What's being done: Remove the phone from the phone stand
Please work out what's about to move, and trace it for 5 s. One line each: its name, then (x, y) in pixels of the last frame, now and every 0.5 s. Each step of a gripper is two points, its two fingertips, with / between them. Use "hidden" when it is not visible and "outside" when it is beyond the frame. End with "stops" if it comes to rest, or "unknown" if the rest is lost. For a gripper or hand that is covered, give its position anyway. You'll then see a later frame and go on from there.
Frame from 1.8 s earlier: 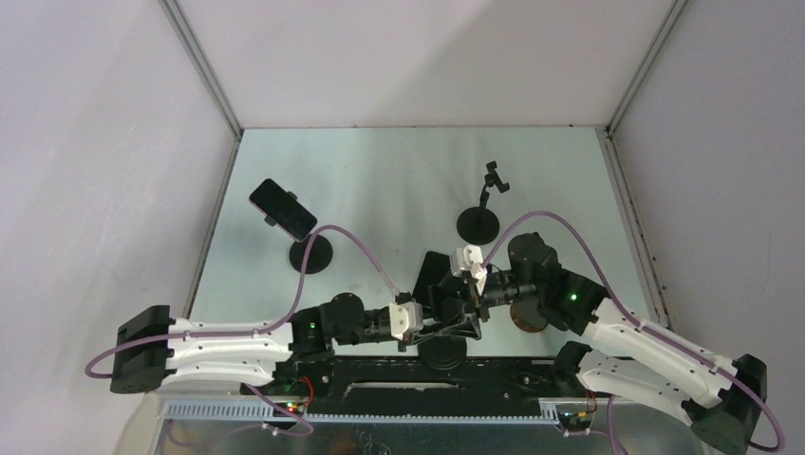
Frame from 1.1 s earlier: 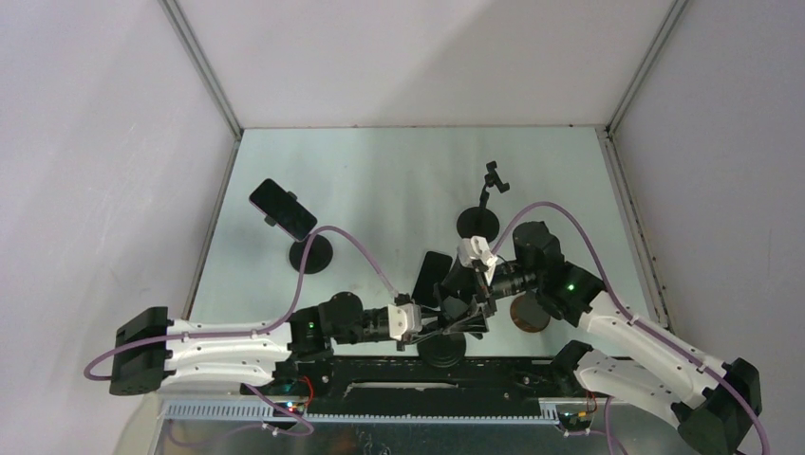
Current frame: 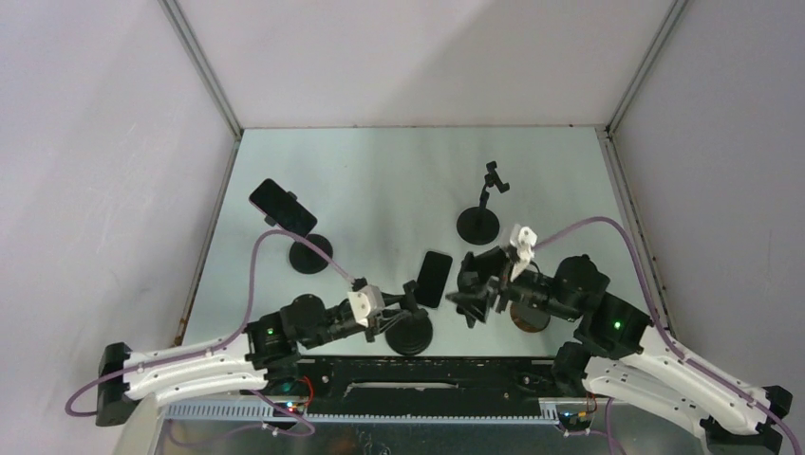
black phone: (477, 287) (499, 293) (506, 288) (511, 296) (492, 292) (486, 290) stops
black phone: (474, 288) (474, 288) (474, 288) (474, 288) (460, 287) (453, 286) (447, 285) stops
black phone stand: (409, 321) (374, 306) (351, 310) (351, 309) (351, 309) (351, 309) (351, 309) (351, 309) (351, 309) (351, 308) (363, 253)
robot's left gripper: (410, 301)/(412, 306) (369, 279)/(372, 283) (353, 284)/(357, 288) (355, 281)/(359, 285) (355, 281)/(359, 285) (355, 281)/(359, 285) (353, 282)/(357, 285) (353, 282)/(357, 285) (353, 281)/(357, 285) (352, 281)/(356, 284) (364, 217)/(369, 220)
robot's right gripper: (446, 292)/(459, 264) (490, 268)/(518, 276) (497, 266)/(523, 276) (502, 279)/(530, 287) (478, 279)/(505, 283) (465, 279)/(492, 280) (465, 278)/(492, 278) (465, 276)/(493, 275) (465, 275)/(493, 274) (469, 276)/(502, 273) (466, 260)/(501, 256)

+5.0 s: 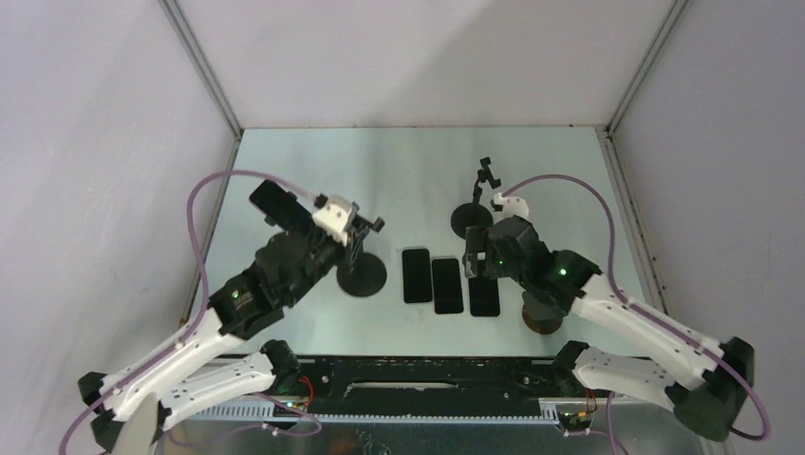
purple-edged phone: (283, 209) (283, 209) (283, 209) (283, 209) (283, 209) (283, 209) (283, 209) (283, 209) (283, 209) (288, 210) (314, 219)
black phone stand: (361, 256) (404, 196) (420, 192) stops
black phone stand: (302, 238) (302, 238) (302, 238) (302, 238) (302, 238) (302, 238) (302, 238) (302, 238) (302, 238) (306, 239) (329, 250)
robot's left gripper: (362, 225)/(366, 228) (409, 161)/(413, 164) (425, 160)/(432, 165) (397, 139)/(429, 160) (286, 179)/(329, 186) (243, 255)/(283, 253) stops
robot's right gripper: (465, 258)/(500, 255) (477, 291)/(512, 290) (478, 301)/(513, 299) (481, 299)/(516, 296) (439, 283)/(472, 266) (331, 238)/(355, 211) (291, 233)/(309, 207) (278, 233)/(297, 204) (281, 234)/(301, 208) (285, 234)/(303, 212) (313, 245)/(332, 223)

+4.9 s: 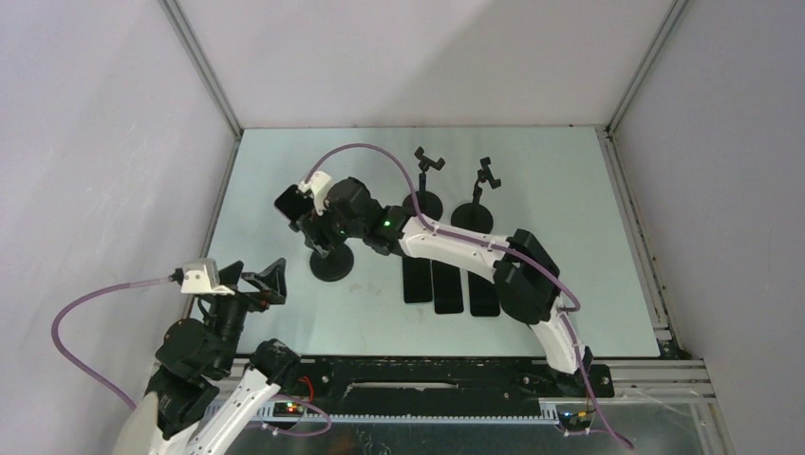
purple-edged phone: (308, 215) (339, 236) (369, 257) (379, 272) (379, 283) (376, 291) (375, 290) (376, 291) (379, 293) (382, 296) (385, 298)
black phone stand: (323, 245) (353, 270) (383, 295) (391, 310) (392, 318) (391, 323) (391, 322) (386, 322) (382, 324) (378, 326) (374, 329)
robot's left gripper: (242, 260)/(281, 257) (254, 257)/(293, 265) (328, 269)/(350, 304) (354, 270)/(365, 311) (374, 282)/(376, 319) (385, 290)/(386, 312) (387, 298)/(387, 309) (385, 296)/(386, 306) (373, 293)/(376, 301) (381, 311)/(383, 321) (383, 310)/(385, 319)
robot's right gripper: (307, 241)/(325, 220) (335, 248)/(355, 225) (372, 285)/(384, 256) (393, 315)/(394, 280) (388, 318)/(387, 283) (387, 328)/(384, 293) (385, 327)/(382, 291) (387, 327)/(387, 285) (401, 319)/(402, 270) (388, 319)/(383, 273) (377, 327)/(369, 283)

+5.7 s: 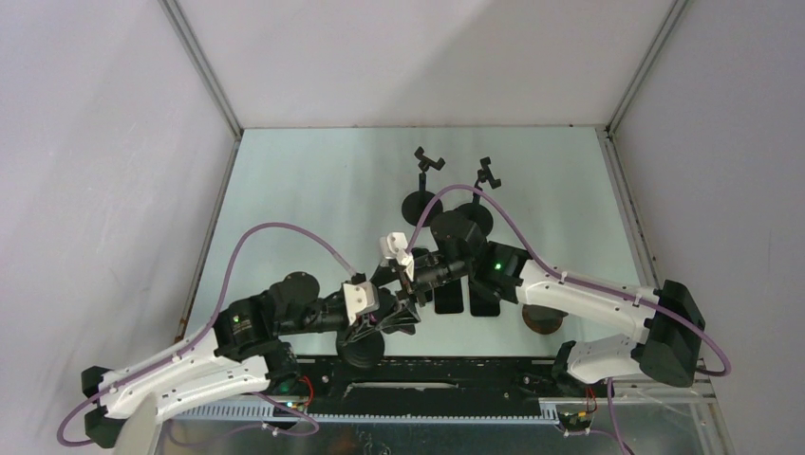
black phone stand: (369, 332) (372, 332) (375, 332) (378, 333) (381, 333) (384, 333) (387, 333) (391, 333) (394, 334) stops
robot's left gripper: (385, 313)/(387, 323) (379, 311)/(382, 321) (381, 313)/(383, 323) (381, 315)/(383, 325) (378, 311)/(380, 321) (371, 312)/(374, 321) (371, 310)/(373, 318) (371, 309)/(373, 315) (369, 306)/(371, 311) (373, 309)/(375, 315) (380, 305)/(388, 329)

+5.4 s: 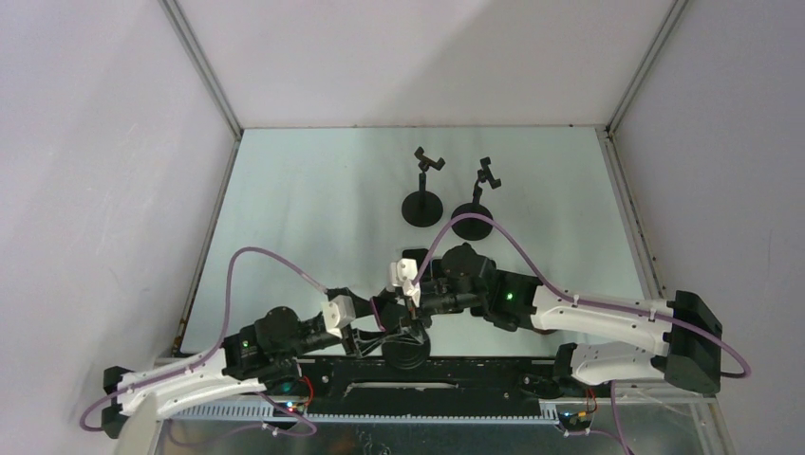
black phone stand: (402, 334) (401, 335) (399, 336) (398, 337) (396, 338) (394, 339) (393, 340) (391, 341) stops
robot's left gripper: (391, 309)/(398, 333) (396, 308)/(402, 328) (396, 307)/(403, 326) (392, 317)/(393, 321) (387, 324)/(388, 329) (375, 329)/(376, 333) (376, 325)/(379, 342) (379, 331)/(381, 338) stops
robot's right gripper: (378, 337)/(375, 303) (380, 335)/(377, 300) (380, 333)/(379, 299) (377, 325)/(382, 293) (382, 331)/(386, 299) (370, 334)/(376, 303) (370, 341)/(374, 309) (370, 339)/(374, 307) (370, 340)/(374, 306) (370, 354)/(371, 310) (380, 351)/(379, 312)

